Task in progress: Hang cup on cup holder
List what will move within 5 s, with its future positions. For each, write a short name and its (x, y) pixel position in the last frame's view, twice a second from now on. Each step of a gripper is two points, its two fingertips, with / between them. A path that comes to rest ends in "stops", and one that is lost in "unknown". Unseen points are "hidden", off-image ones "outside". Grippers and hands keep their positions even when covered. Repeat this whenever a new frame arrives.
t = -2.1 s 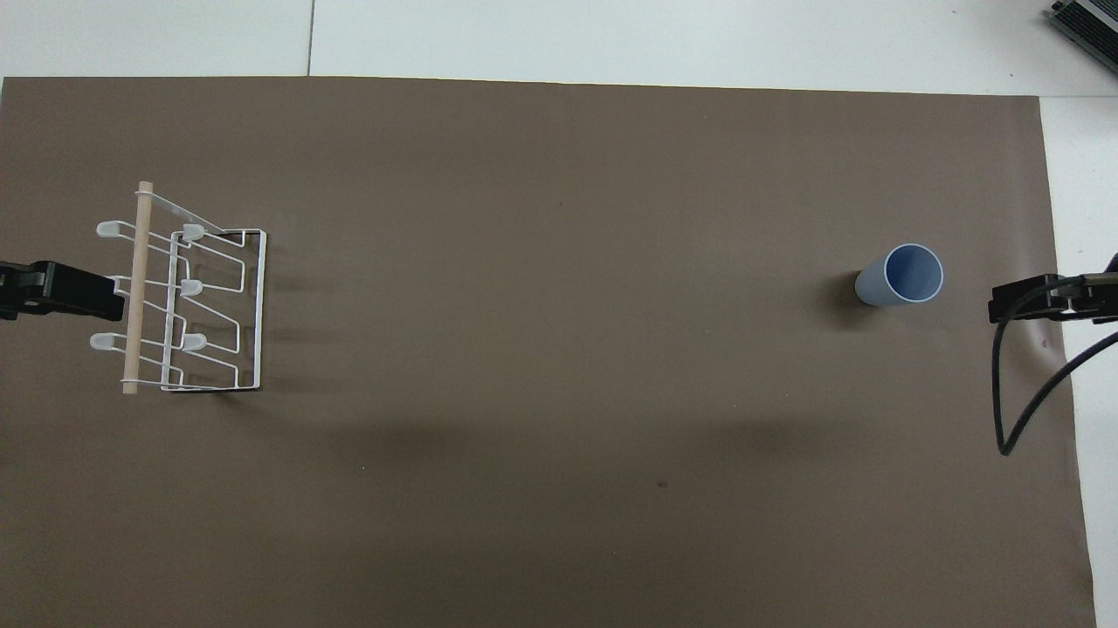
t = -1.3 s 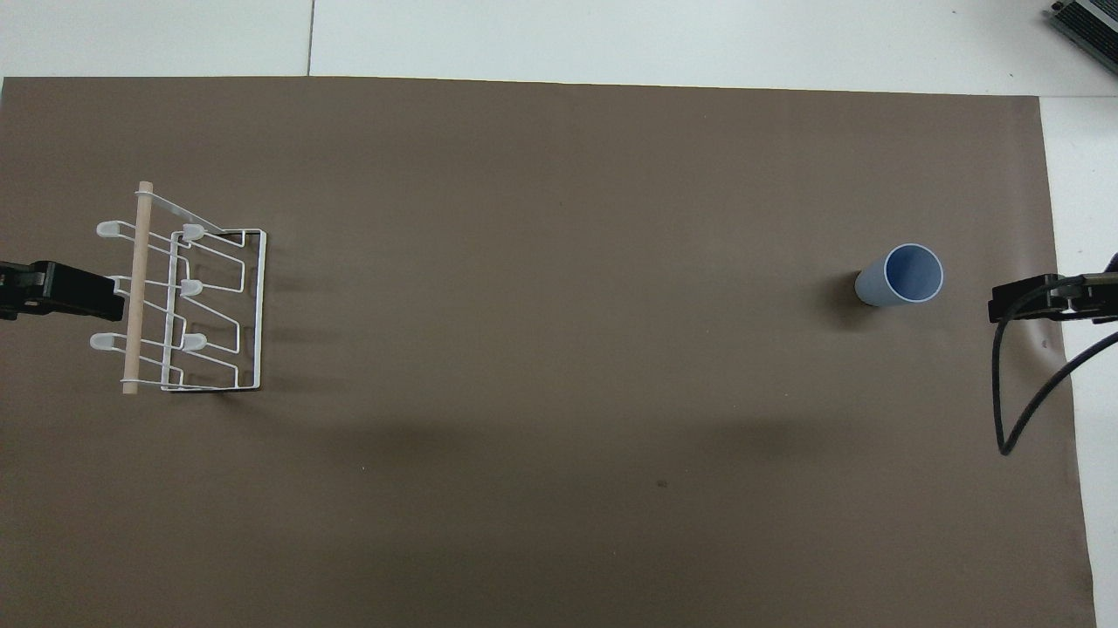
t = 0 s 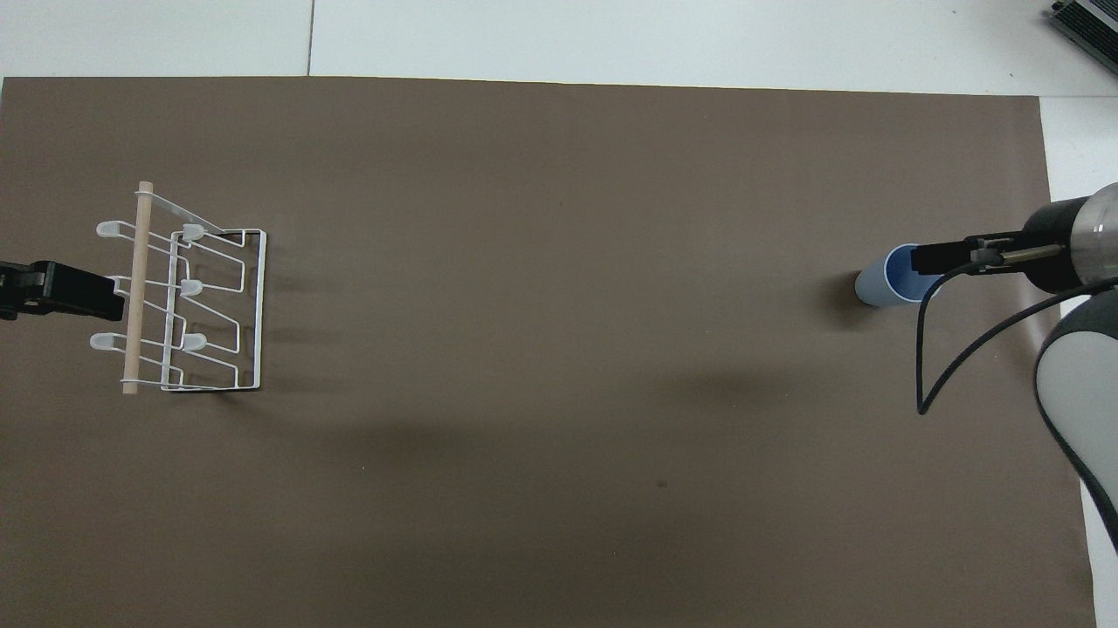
blue plastic cup: (900, 276) (900, 276) (900, 276) (900, 276) (900, 276) (899, 276) (894, 277) (895, 274) (910, 237) (808, 213) (661, 240)
robot's left gripper: (113, 308)/(14, 309) (113, 308)/(14, 309) (113, 308)/(14, 309) (113, 308)/(14, 309) (113, 308)/(14, 309) (113, 308)/(14, 309) (113, 308)/(14, 309) (113, 308)/(14, 309) (113, 308)/(14, 309) (113, 308)/(14, 309) (133, 321)/(35, 327)
robot's right gripper: (1005, 251)/(921, 259) (976, 245)/(898, 252) (946, 251)/(878, 254) (898, 257)/(835, 262) (901, 277)/(839, 280) (892, 279)/(848, 281) (871, 279)/(867, 279) (873, 276)/(869, 276) (899, 232)/(895, 232) (792, 222)/(787, 223) (640, 251)/(636, 251)

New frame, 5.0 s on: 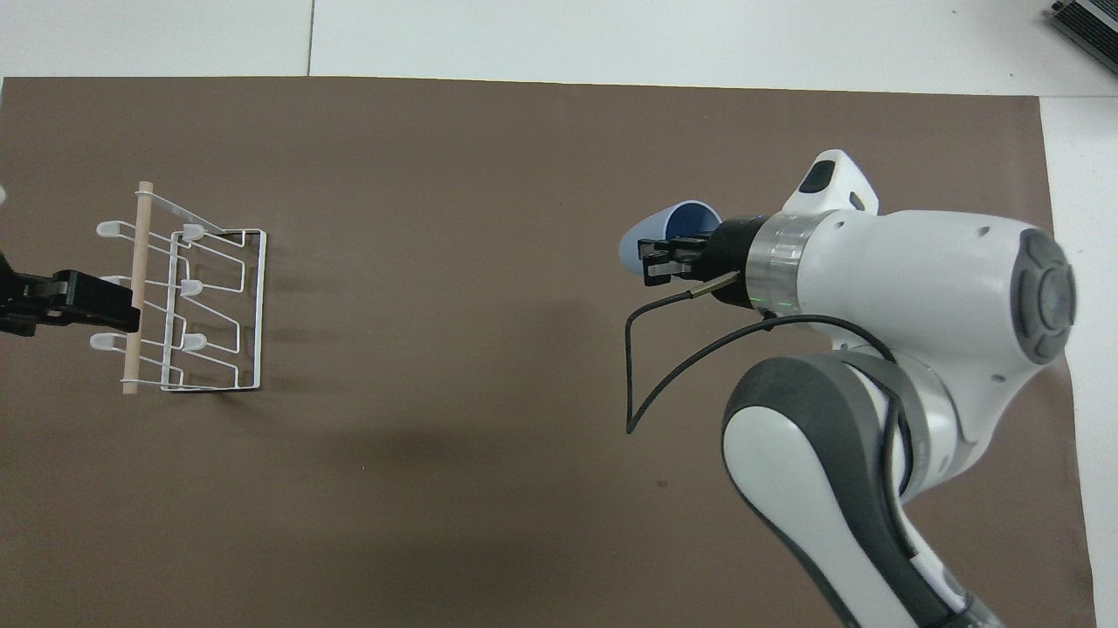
blue plastic cup: (669, 237) (560, 272) (558, 272) (556, 270) (547, 275) (510, 289) (510, 286) (509, 285) (504, 281) (466, 276) (401, 274)
robot's left gripper: (128, 319)/(30, 323) (251, 320)/(170, 368) (336, 269)/(317, 358) (401, 255)/(402, 339) (487, 254)/(491, 332) (484, 241)/(495, 318) (495, 254)/(500, 308) (494, 254)/(500, 307) (489, 251)/(495, 304) (429, 231)/(432, 282) (349, 227)/(338, 275)
robot's right gripper: (651, 247)/(647, 248) (538, 280)/(534, 281) (536, 276)/(532, 276) (535, 276)/(531, 277) (531, 279)/(527, 280) (481, 300)/(477, 300) (482, 295)/(478, 296) (492, 296)/(464, 301) (522, 293)/(453, 305) (585, 246)/(520, 259) (763, 179)/(696, 208)

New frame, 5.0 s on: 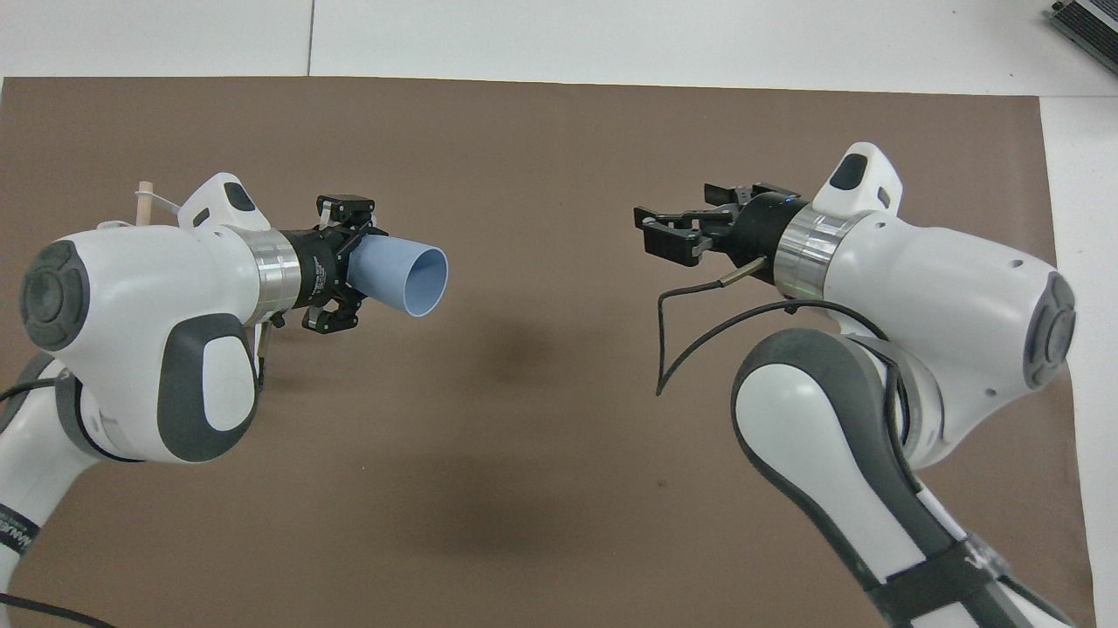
blue plastic cup: (397, 274) (286, 272) (249, 260) (89, 181) (91, 182) (109, 198) (131, 210) (139, 205) (144, 203) (145, 202) hidden
robot's left gripper: (342, 226)/(330, 274) (258, 225)/(230, 269) (156, 180)/(121, 226) (92, 144)/(47, 189) (97, 151)/(50, 194) (120, 178)/(79, 220) (117, 174)/(76, 215) (138, 163)/(100, 204) (134, 164)/(96, 205) (147, 157)/(92, 217) (139, 120)/(86, 185)
robot's right gripper: (774, 179)/(708, 209) (932, 221)/(860, 245) (964, 305)/(884, 307) (970, 324)/(890, 324) (982, 330)/(903, 326) (1029, 293)/(939, 291) (1104, 278)/(998, 274) stops

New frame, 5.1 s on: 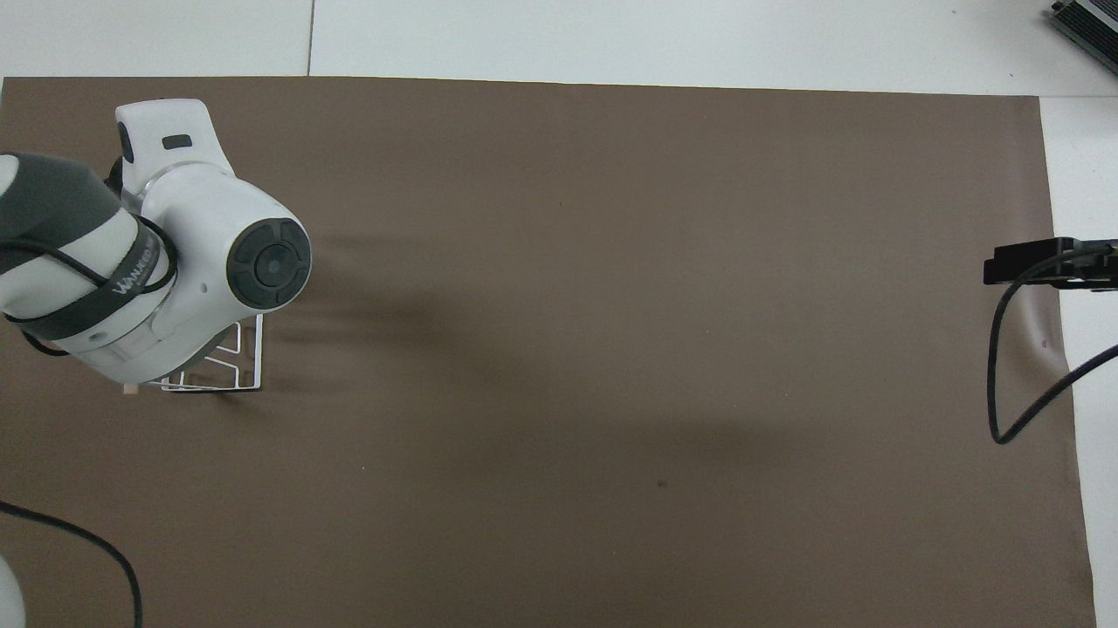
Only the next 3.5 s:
robot's left gripper: (133, 121)/(83, 187) (179, 151)/(138, 218) (166, 168)/(103, 235) (140, 228)/(41, 263) (113, 310)/(5, 309) (131, 308)/(29, 307) (144, 309)/(46, 307) (140, 317)/(41, 311)

